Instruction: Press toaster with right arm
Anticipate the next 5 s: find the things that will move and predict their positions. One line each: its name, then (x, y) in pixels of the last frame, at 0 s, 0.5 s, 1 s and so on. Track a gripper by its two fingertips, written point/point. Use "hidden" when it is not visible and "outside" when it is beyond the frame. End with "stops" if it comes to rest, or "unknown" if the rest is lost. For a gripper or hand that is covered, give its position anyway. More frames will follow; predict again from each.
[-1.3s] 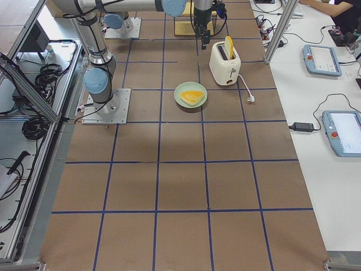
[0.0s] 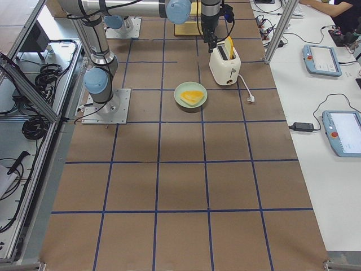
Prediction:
black robot gripper: (210, 53)/(210, 51) (220, 57)/(220, 56) (230, 61)/(230, 60) (235, 65)/(235, 64) (234, 68)/(234, 67) (234, 71)/(234, 70) (234, 73)/(234, 72) (233, 76)/(233, 75) (234, 75)/(234, 74) (237, 71)/(237, 70) (244, 67)/(244, 65)

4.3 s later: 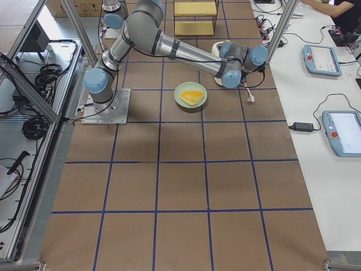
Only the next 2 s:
black robot gripper: (235, 72)/(235, 71) (242, 68)/(242, 67) (239, 62)/(238, 61) (213, 52)/(212, 51) (201, 48)/(201, 47)

